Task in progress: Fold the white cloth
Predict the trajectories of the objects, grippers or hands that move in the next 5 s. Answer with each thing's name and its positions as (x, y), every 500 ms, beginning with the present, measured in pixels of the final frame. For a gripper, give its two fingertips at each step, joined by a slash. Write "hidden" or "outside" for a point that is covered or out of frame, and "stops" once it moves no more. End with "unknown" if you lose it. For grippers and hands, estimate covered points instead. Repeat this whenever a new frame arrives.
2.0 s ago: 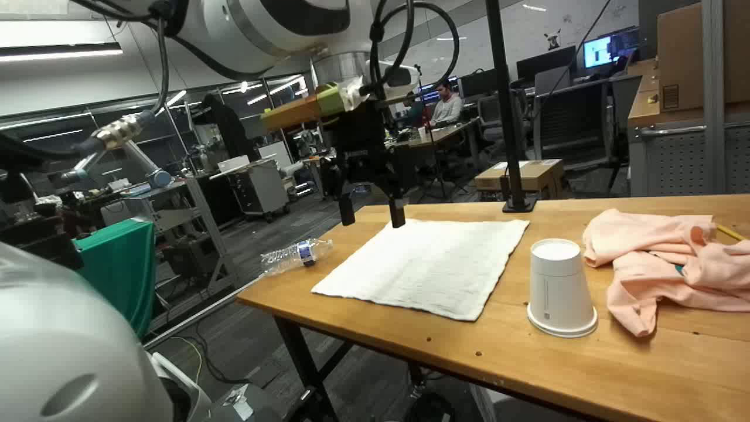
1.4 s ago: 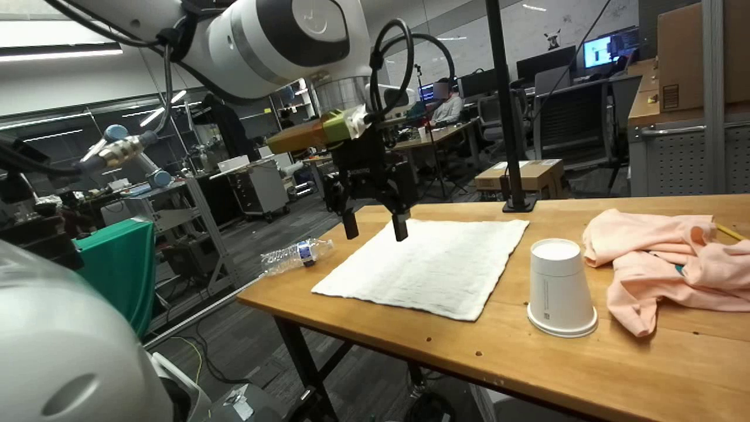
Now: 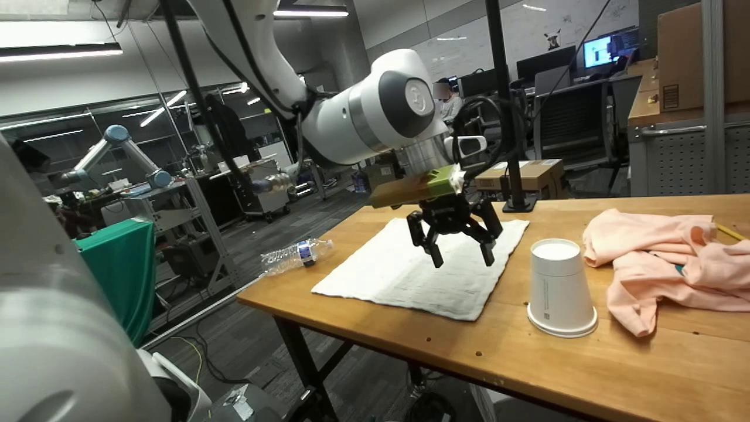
white cloth: (428, 264) (428, 264) (428, 264) (429, 265) (426, 267) (426, 269) (417, 263) (410, 248) (405, 242) (402, 235) (405, 245)
gripper: (489, 263)/(441, 266) (511, 290)/(463, 283) (499, 308)/(454, 294) (491, 317)/(448, 302) (471, 323)/(452, 316) (456, 326)/(451, 325) (436, 272)/(431, 272) (401, 220)/(397, 222) (394, 210)/(391, 211) (391, 199)/(388, 199) (388, 204)/(379, 206)

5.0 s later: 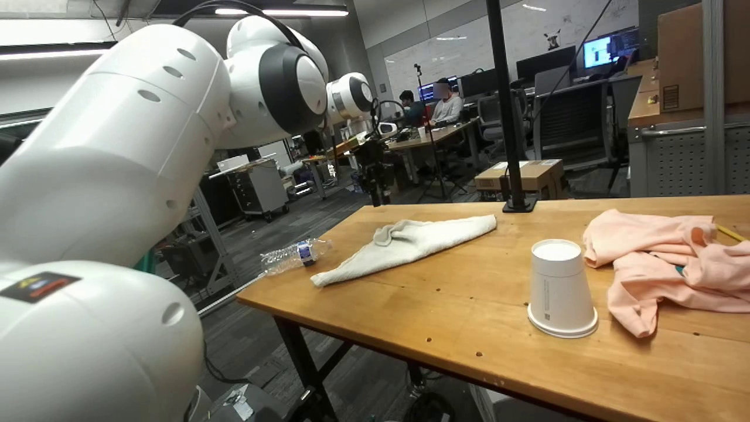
white cloth: (405, 245) (405, 245) (405, 245) (405, 245) (405, 245) (405, 245) (403, 246) (401, 246) (402, 246) (395, 245) (377, 247)
gripper: (388, 204)/(379, 206) (410, 195)/(390, 199) (452, 189)/(427, 192) (481, 193)/(451, 197) (495, 190)/(465, 194) (498, 218)/(467, 220) (496, 234)/(464, 236) (485, 241)/(466, 243) (467, 241)/(463, 241) (441, 219)/(438, 220) (386, 212)/(383, 213)

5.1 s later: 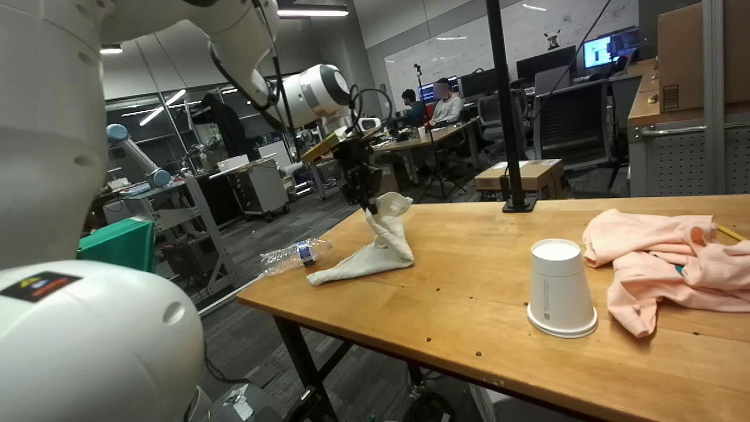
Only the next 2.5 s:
white cloth: (375, 247) (350, 254) (348, 264) stops
gripper: (376, 214)/(373, 215) (318, 241)/(315, 242) (315, 248)/(303, 253) (330, 247)/(311, 252) (348, 267)/(332, 259) (346, 268)/(329, 262)

